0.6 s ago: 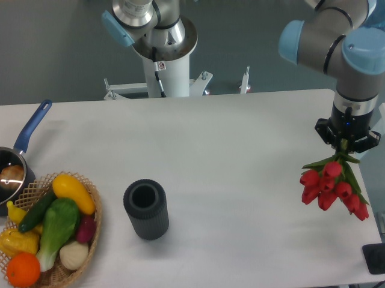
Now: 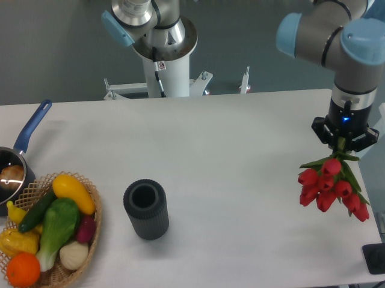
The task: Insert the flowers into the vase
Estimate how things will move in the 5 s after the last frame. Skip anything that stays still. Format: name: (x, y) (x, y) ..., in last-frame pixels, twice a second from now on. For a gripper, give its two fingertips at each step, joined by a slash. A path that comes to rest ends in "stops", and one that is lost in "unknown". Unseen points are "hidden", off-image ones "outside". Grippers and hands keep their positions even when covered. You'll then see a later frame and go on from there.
bouquet of red tulips: (333, 183) (299, 171) (256, 160) (182, 149) (146, 169) (136, 179) (140, 184) (144, 189) (147, 194) (140, 196) (133, 196)
gripper: (336, 156)/(336, 156) (297, 169)/(297, 169) (241, 166)/(241, 166) (168, 168)/(168, 168) (142, 184)/(142, 184) (135, 190)/(135, 190) (138, 196)/(137, 194) (146, 200)/(139, 191) (164, 211)/(141, 178) (182, 208)/(157, 177) (201, 204)/(174, 177)

